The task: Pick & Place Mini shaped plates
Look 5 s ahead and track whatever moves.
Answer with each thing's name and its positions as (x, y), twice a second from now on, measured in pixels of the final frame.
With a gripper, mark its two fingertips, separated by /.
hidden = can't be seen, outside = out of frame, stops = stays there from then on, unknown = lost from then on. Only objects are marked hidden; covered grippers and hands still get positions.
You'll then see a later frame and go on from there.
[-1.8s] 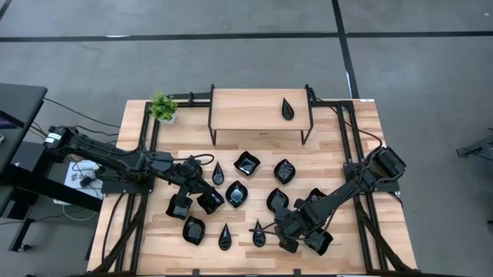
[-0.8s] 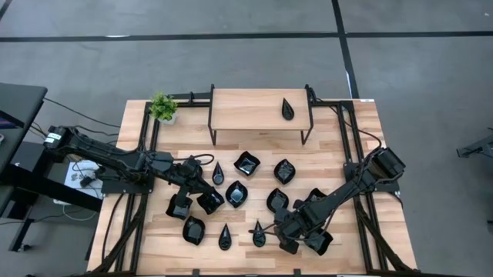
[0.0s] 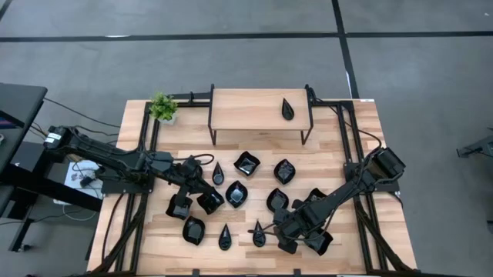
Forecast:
robot's right gripper: (286, 233)/(287, 230) (286, 232)/(287, 229) (286, 231)/(286, 228) (285, 232)/(286, 229) (288, 235)/(290, 229) (288, 234)/(289, 228) (287, 234)/(289, 228) (287, 233)/(288, 230) (287, 233)/(287, 232) (283, 235)/(283, 235) (277, 236)/(277, 236)

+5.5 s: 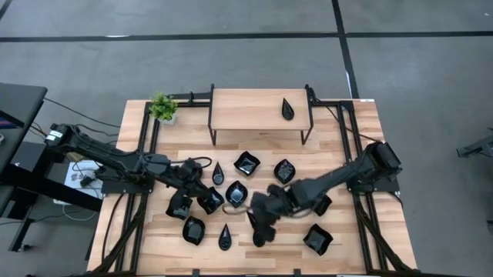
robot's left gripper: (212, 194)/(212, 195) (198, 186)/(197, 187) (202, 173)/(202, 174) (205, 155)/(205, 156) (206, 151)/(206, 152) (206, 151)/(206, 152) (206, 151)/(206, 152) (206, 151)/(206, 152) (206, 151)/(206, 152) (207, 153)/(207, 154) (207, 164)/(207, 165)
robot's right gripper: (258, 216)/(258, 216) (247, 170)/(247, 169) (261, 131)/(261, 131) (283, 109)/(283, 109) (292, 104)/(292, 104) (290, 104)/(291, 104) (291, 104)/(291, 104) (292, 107)/(292, 106) (291, 106)/(293, 105) (279, 104)/(281, 102) (270, 170)/(270, 168)

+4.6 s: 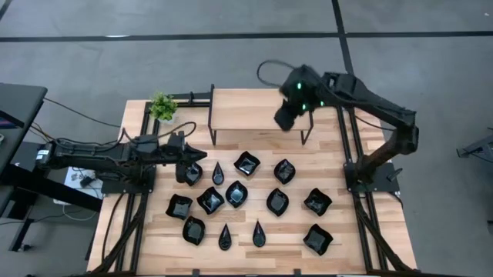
robot's left gripper: (207, 155)/(207, 155) (206, 168)/(206, 168) (204, 181)/(204, 182) (204, 181)/(204, 182) (204, 181)/(204, 182) (205, 180)/(204, 181) (206, 188)/(206, 188) (206, 194)/(205, 196) (210, 196)/(208, 201) stops
robot's right gripper: (276, 114)/(277, 112) (266, 183)/(267, 180) (259, 218)/(260, 216) (259, 228)/(260, 226) (257, 200)/(257, 200) (275, 170)/(275, 170) (279, 189)/(279, 187) (263, 221)/(263, 215) (261, 239)/(262, 234) (262, 235)/(263, 229) (261, 234)/(262, 228)

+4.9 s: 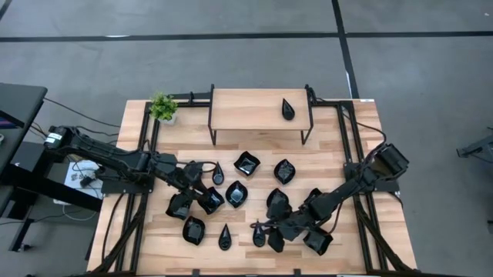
robot's right gripper: (262, 233)/(264, 227) (260, 234)/(262, 229) (262, 233)/(264, 228) (262, 233)/(264, 228) (261, 233)/(264, 228) (261, 233)/(264, 228) (261, 231)/(264, 225) (261, 233)/(263, 228) (263, 231)/(265, 225) (268, 235)/(270, 229) (270, 240)/(273, 235)

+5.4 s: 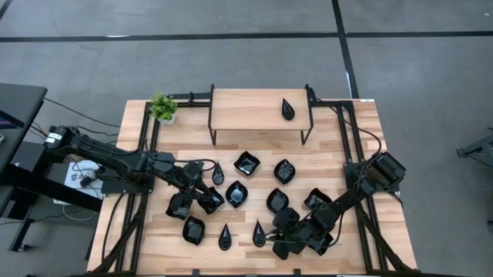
black teardrop plate: (259, 235) (259, 235) (259, 235) (258, 235) (258, 235) (257, 235) (257, 236) (255, 236) (251, 236) (236, 213) (228, 181)
robot's right gripper: (270, 240)/(272, 235) (264, 239)/(266, 233) (260, 231)/(263, 226) (260, 230)/(263, 225) (259, 233)/(262, 228) (260, 233)/(262, 229) (258, 234)/(260, 231) (258, 233)/(259, 232) (255, 234)/(255, 234) (236, 209)/(236, 209) (227, 174)/(227, 174)

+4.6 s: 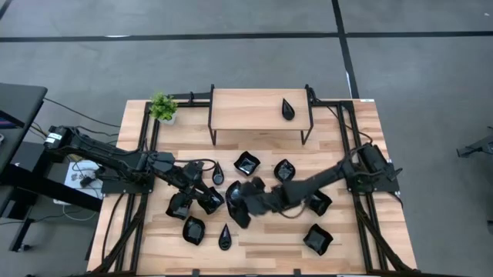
black teardrop plate: (232, 205) (227, 175) (231, 145) (244, 114) (263, 95) hidden hidden hidden (293, 107) stops
robot's right gripper: (232, 202)/(232, 202) (226, 169)/(226, 169) (231, 140)/(231, 140) (244, 108)/(244, 108) (266, 91)/(266, 91) (281, 87)/(281, 87) (285, 84)/(285, 84) (297, 80)/(297, 80) (294, 102)/(294, 102) (289, 102)/(289, 102) (289, 99)/(289, 99)

